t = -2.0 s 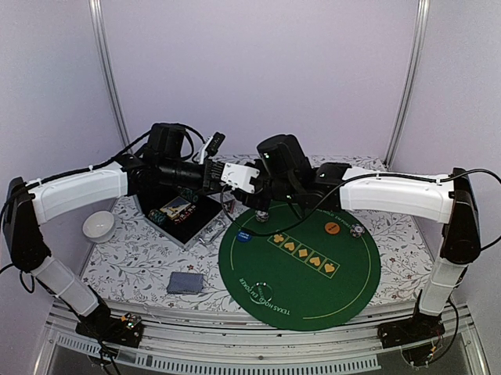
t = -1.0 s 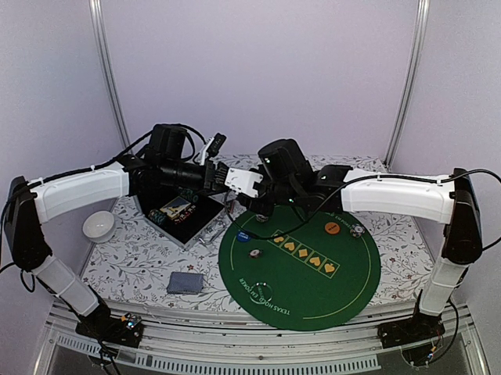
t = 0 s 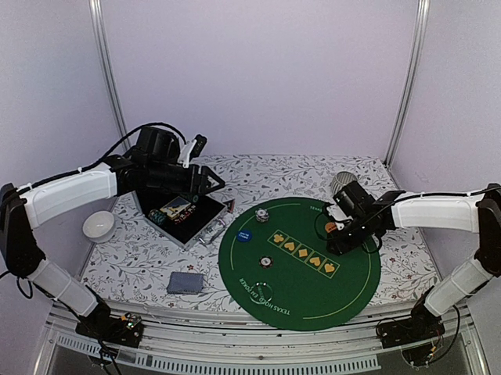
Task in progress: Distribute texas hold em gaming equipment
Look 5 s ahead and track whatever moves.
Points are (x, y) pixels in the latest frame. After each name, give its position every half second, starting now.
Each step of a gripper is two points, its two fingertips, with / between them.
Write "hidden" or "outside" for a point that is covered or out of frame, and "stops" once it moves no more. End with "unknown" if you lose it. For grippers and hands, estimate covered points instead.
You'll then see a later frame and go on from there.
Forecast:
robot's left gripper: (211, 185)/(224, 185) (207, 187)/(220, 187) (206, 186)/(219, 187) (204, 185)/(217, 186) (199, 189)/(213, 190) (191, 183)/(206, 184) (188, 186)/(203, 187) stops
robot's right gripper: (329, 248)/(340, 243) (343, 249)/(354, 247) (342, 248)/(355, 246) (340, 246)/(364, 244) (276, 223)/(299, 214) (252, 258)/(269, 246) (252, 267)/(267, 257) (259, 268)/(274, 258) (260, 267)/(270, 259) (260, 263)/(270, 256) (266, 248)/(281, 238)

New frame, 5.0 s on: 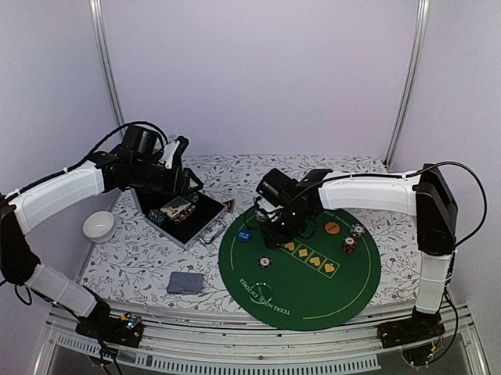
single red and black poker chip: (265, 262) hidden hidden hidden (261, 255) (257, 252) (252, 249) (247, 244) stops
robot's left gripper: (187, 185)/(202, 186) (187, 185)/(202, 186) (187, 185)/(202, 186) (187, 185)/(202, 186) (187, 185)/(202, 186) (187, 185)/(201, 186) (187, 185)/(201, 186) (186, 184)/(201, 186) (188, 184)/(202, 186) (229, 233)/(237, 261) (186, 273)/(185, 303)
robot's right gripper: (266, 248)/(281, 238) (258, 269)/(271, 258) (259, 266)/(269, 258) (258, 257)/(267, 250) (248, 242)/(257, 236) (266, 262)/(269, 260) (255, 252)/(257, 250) (253, 245)/(258, 241) (265, 189)/(289, 170) (274, 197)/(297, 178) (288, 215)/(311, 198)

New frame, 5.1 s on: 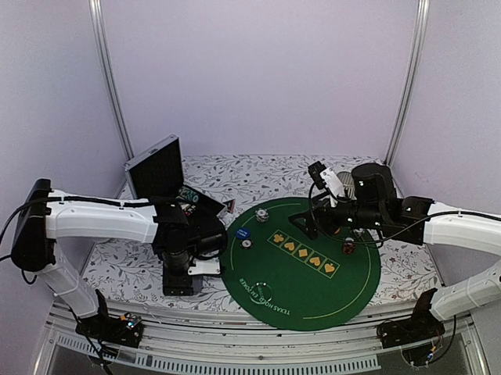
blue-backed deck of cards: (186, 283) (186, 283) (186, 283) (186, 282) (188, 278) (191, 273) stops
robot's left gripper: (180, 268)/(180, 297) (182, 265)/(184, 293) (185, 271)/(186, 297) (184, 275)/(185, 299) (186, 276)/(187, 293) (190, 263)/(190, 280) (201, 240)/(202, 257) (200, 237)/(202, 255) (192, 258)/(197, 274) (185, 266)/(192, 283) (186, 265)/(197, 289)
robot's right gripper: (289, 219)/(311, 201) (288, 218)/(309, 200) (286, 218)/(307, 200) (286, 219)/(306, 201) (286, 218)/(306, 202) (261, 222)/(274, 222) (221, 229)/(229, 233) (215, 236)/(221, 241) (242, 220)/(254, 224) (253, 216)/(268, 216) (256, 216)/(271, 215)

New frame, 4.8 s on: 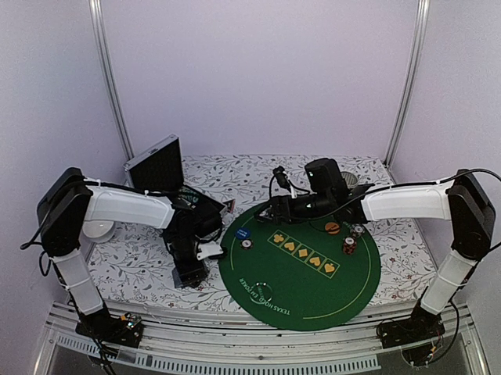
blue-backed deck of cards: (191, 274) (191, 274) (189, 272) (197, 274) (204, 274) (208, 272) (210, 268) (212, 268) (213, 265) (214, 264) (222, 257)
robot's left gripper: (187, 267)/(196, 287) (184, 265)/(195, 290) (186, 268)/(194, 282) (194, 270)/(200, 284) (203, 273)/(209, 287) (206, 272)/(212, 286) (207, 267)/(213, 280) (206, 266)/(212, 279) (207, 263)/(213, 276) (206, 261)/(213, 276) (207, 251)/(219, 276)
robot's right gripper: (255, 216)/(270, 216) (256, 216)/(271, 215) (257, 216)/(272, 215) (256, 228)/(269, 228) (249, 248)/(261, 250) (231, 255)/(242, 260) (224, 253)/(234, 261) (214, 260)/(223, 269) (211, 260)/(218, 268) (213, 263)/(216, 266) (223, 258)/(224, 260)

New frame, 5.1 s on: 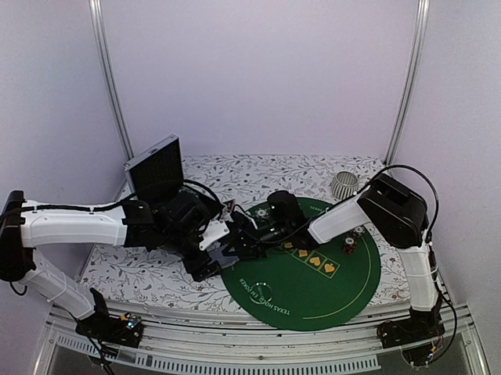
blue-backed deck of cards: (223, 256) (228, 234) (229, 224) (226, 227) (224, 223) (223, 223) (222, 223) (222, 223) stops
robot's left gripper: (209, 246)/(221, 273) (210, 213)/(222, 249) (216, 211)/(227, 249) (220, 217)/(228, 249) (220, 216)/(226, 239) (220, 216)/(227, 241) (220, 217)/(227, 242) (219, 213)/(227, 240) (217, 214)/(225, 245) (215, 211)/(223, 238) (216, 213)/(223, 237)
robot's right gripper: (225, 254)/(226, 255) (236, 226)/(237, 228) (237, 222)/(238, 223) (233, 221)/(233, 222) (231, 219)/(232, 220) (231, 219)/(231, 220) (231, 220)/(232, 222) (228, 217)/(229, 218) stops

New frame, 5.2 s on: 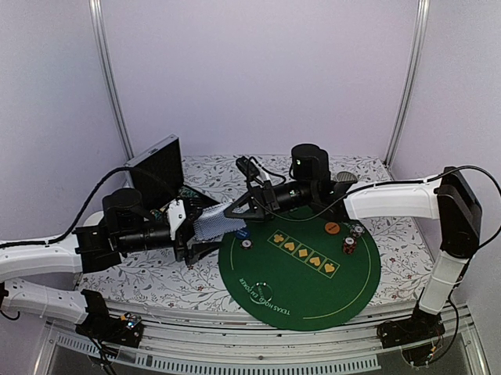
blue-backed deck of cards: (219, 221) (222, 217) (226, 213) (226, 212) (225, 215) (224, 219) (224, 223) stops
robot's left gripper: (215, 211)/(225, 244) (195, 194)/(206, 225) (212, 209)/(219, 225) (216, 210)/(217, 214) (216, 215)/(216, 217) (213, 204)/(219, 224) (216, 202)/(228, 244) (224, 202)/(233, 237) (224, 207)/(231, 233) (223, 207)/(230, 232) (224, 213)/(229, 235)
robot's right gripper: (226, 215)/(226, 216) (241, 196)/(241, 196) (237, 203)/(237, 202) (233, 208)/(233, 207) (232, 212)/(231, 209) (231, 213)/(231, 213) (237, 212)/(238, 213) (227, 219)/(228, 219) (227, 217)/(228, 217) stops

